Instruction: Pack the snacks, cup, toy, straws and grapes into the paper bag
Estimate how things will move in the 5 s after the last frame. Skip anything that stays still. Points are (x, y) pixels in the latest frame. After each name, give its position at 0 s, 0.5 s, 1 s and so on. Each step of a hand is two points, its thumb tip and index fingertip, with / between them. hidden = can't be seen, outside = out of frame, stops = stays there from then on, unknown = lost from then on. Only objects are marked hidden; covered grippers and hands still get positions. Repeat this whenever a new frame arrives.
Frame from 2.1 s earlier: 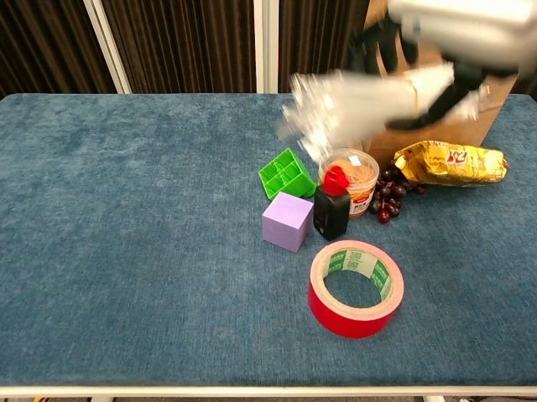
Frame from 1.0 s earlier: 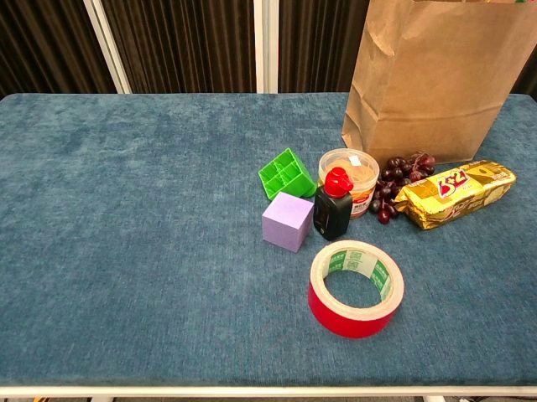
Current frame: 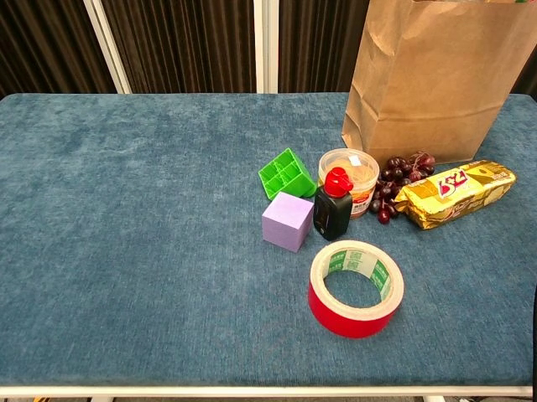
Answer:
right robot hand: outside outside outside outside (470, 105)/(434, 58) (493, 152)/(459, 109) (503, 197)/(472, 158) (493, 204)/(462, 165) (483, 208)/(445, 172) (479, 211)/(447, 177) (474, 197)/(449, 166)

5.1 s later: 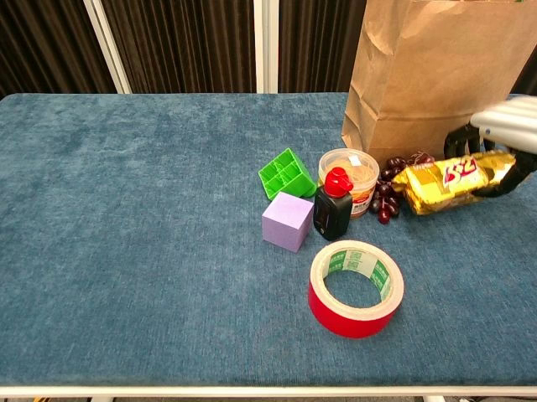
gold biscuit packet: (454, 182) (417, 60) hidden hidden hidden hidden hidden hidden hidden hidden hidden
right robot hand: (472, 193)/(450, 163) (435, 69)/(415, 47) outside outside outside outside outside outside outside outside (449, 123)/(398, 68)

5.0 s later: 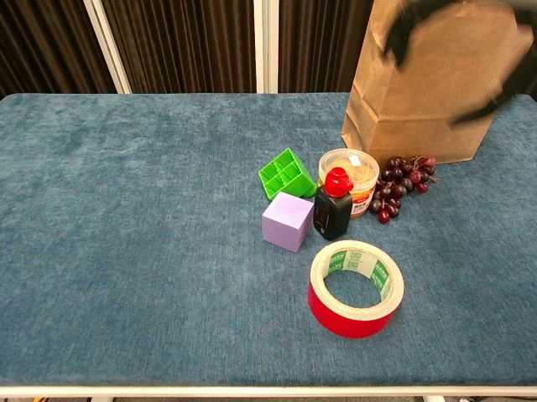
bunch of dark red grapes: (400, 184) (400, 184) (400, 184) (400, 184) (401, 188) (427, 203) (442, 180) (414, 102) hidden hidden hidden
right robot hand: (449, 123)/(398, 68) (495, 193)/(437, 139) (471, 211)/(411, 158) (437, 210)/(382, 155) (428, 212)/(381, 165) (444, 208)/(414, 188) (461, 183)/(436, 165) (442, 105)/(414, 82) outside outside outside

